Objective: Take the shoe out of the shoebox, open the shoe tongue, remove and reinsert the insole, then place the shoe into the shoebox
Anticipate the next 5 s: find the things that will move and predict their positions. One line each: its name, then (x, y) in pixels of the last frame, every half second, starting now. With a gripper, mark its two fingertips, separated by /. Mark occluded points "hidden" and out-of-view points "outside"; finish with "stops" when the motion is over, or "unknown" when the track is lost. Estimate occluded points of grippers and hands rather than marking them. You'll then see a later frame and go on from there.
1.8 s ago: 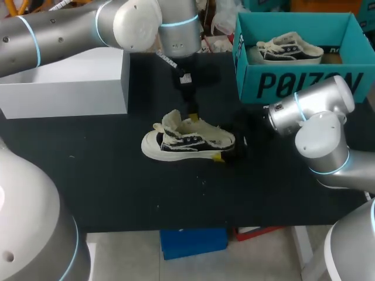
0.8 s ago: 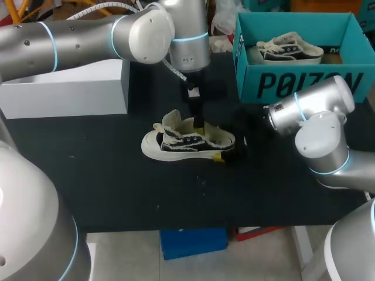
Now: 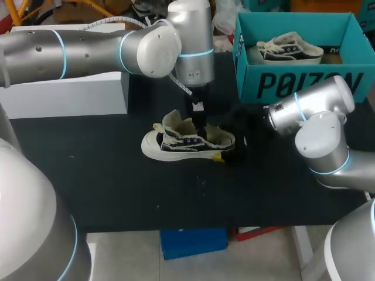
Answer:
robot's left gripper: (204, 150)/(204, 150) (206, 153)/(206, 153) (205, 152)/(205, 155) (201, 151)/(202, 156) (196, 149)/(197, 155) (195, 147)/(195, 154) (193, 148)/(193, 154) (189, 140)/(190, 149) (188, 137)/(189, 146) (188, 143)/(188, 143) (190, 143)/(190, 143)

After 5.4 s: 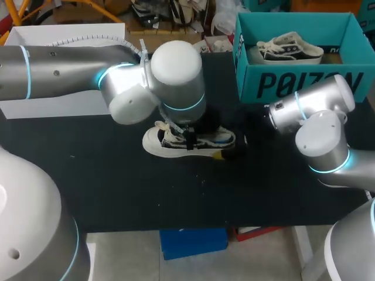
blue and white insole: (194, 141) (196, 140) (197, 138) (198, 138) (198, 138) (199, 136) (202, 136) (208, 114) (214, 93) (212, 90) (211, 87)
robot's left gripper: (194, 140)/(194, 141) (198, 137)/(198, 137) (198, 137)/(198, 137) (203, 128)/(202, 140) (209, 127)/(209, 139) (213, 131)/(213, 134) (214, 135)/(214, 137) (223, 114)/(222, 117) (225, 86)/(225, 89) (217, 81)/(217, 84) (217, 76)/(218, 78)

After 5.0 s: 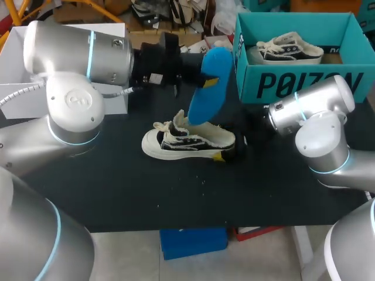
blue and white insole: (211, 87) (220, 68) (227, 61) (232, 59) stops
robot's left gripper: (217, 76)/(218, 78) (223, 55)/(223, 57) (231, 48)/(231, 50) stops
robot's right gripper: (211, 157)/(211, 138) (211, 157)/(211, 138) (211, 157)/(211, 138) (211, 157)/(211, 138) (211, 157)/(211, 138) (216, 157)/(214, 134) (220, 154)/(215, 131) (220, 153)/(215, 130) (220, 152)/(216, 130) (218, 151)/(216, 129) (213, 150)/(208, 127)

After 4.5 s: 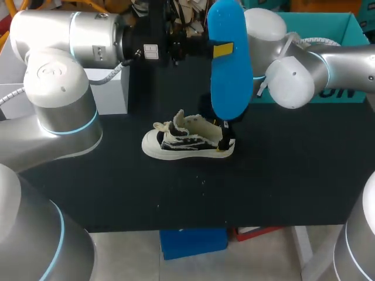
robot's right gripper: (218, 151)/(216, 129) (213, 150)/(208, 127) (212, 148)/(209, 126) (214, 149)/(211, 127) (214, 152)/(212, 130) (215, 154)/(213, 133) (218, 155)/(217, 134) (223, 139)/(220, 117) (215, 136)/(210, 112) (204, 134)/(197, 111) (195, 138)/(188, 116)

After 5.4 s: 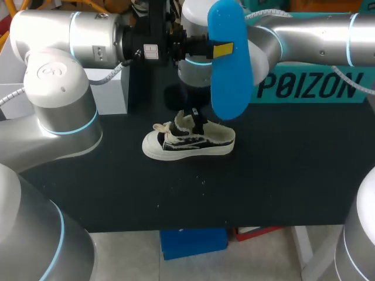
black and white canvas sneaker: (188, 137) (188, 137) (188, 137) (189, 134) (193, 121) (195, 117) (192, 121) (193, 127) (195, 132) stops
robot's right gripper: (194, 137)/(186, 116) (191, 134)/(188, 125) (189, 130)/(189, 130) (191, 127)/(190, 127) (195, 112)/(195, 112) (198, 107)/(198, 107) (199, 112)/(199, 112) (201, 121)/(201, 121) (204, 126)/(205, 126) (198, 121)/(215, 120) (200, 104)/(224, 108)

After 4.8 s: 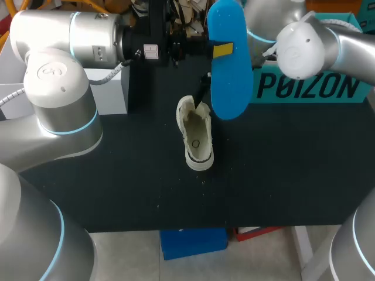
blue and white insole: (230, 60) (230, 60) (230, 60) (230, 60) (230, 60) (231, 69) (228, 77) (237, 89) (222, 108) (207, 128) (198, 130)
robot's left gripper: (232, 45)/(232, 47) (232, 45)/(232, 47) (232, 45)/(232, 47) (232, 45)/(232, 47) (232, 45)/(232, 47) (237, 61)/(237, 64) (236, 72)/(237, 76) (240, 86)/(240, 90) (229, 120)/(228, 124) (219, 145)/(217, 148) (203, 146)/(202, 148)
robot's right gripper: (195, 107)/(221, 110) (202, 104)/(224, 110) (208, 92)/(226, 106) (216, 85)/(227, 103) (223, 80)/(229, 101) stops

